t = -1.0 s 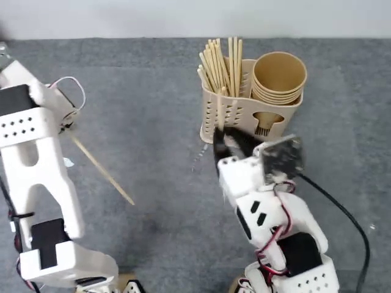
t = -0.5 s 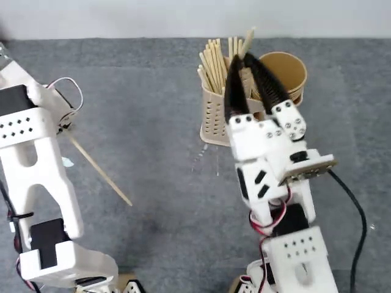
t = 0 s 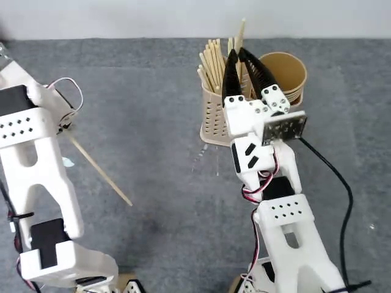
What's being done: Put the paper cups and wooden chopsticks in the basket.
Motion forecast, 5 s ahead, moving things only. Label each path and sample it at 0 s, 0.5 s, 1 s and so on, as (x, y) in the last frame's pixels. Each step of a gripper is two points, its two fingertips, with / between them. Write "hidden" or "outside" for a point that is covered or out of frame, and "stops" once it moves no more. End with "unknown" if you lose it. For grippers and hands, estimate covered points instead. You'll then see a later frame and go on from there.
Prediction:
wooden chopstick: (237, 65) (232, 80) (229, 92) (228, 92) (228, 94) (228, 98) stops
wooden chopstick: (91, 161) (88, 115) (99, 65) (162, 14) (208, 49) (221, 85) stops
left gripper: (59, 131)/(64, 128) (53, 85)/(59, 81) (48, 48)/(55, 44) outside (179, 3)/(191, 1) (177, 12)/(206, 7) (139, 39)/(148, 39) (119, 85)/(126, 85) (100, 132)/(105, 131) (95, 160)/(100, 159) (100, 178)/(105, 176)
right gripper: (233, 49)/(241, 48) (216, 107)/(223, 105) (202, 158)/(208, 155) (200, 175)/(205, 173) (200, 176)/(205, 174) (200, 176)/(205, 174) (204, 177)/(209, 174) (224, 179)/(229, 176) (244, 181)/(249, 178) (254, 188)/(259, 186) (257, 199)/(263, 197)

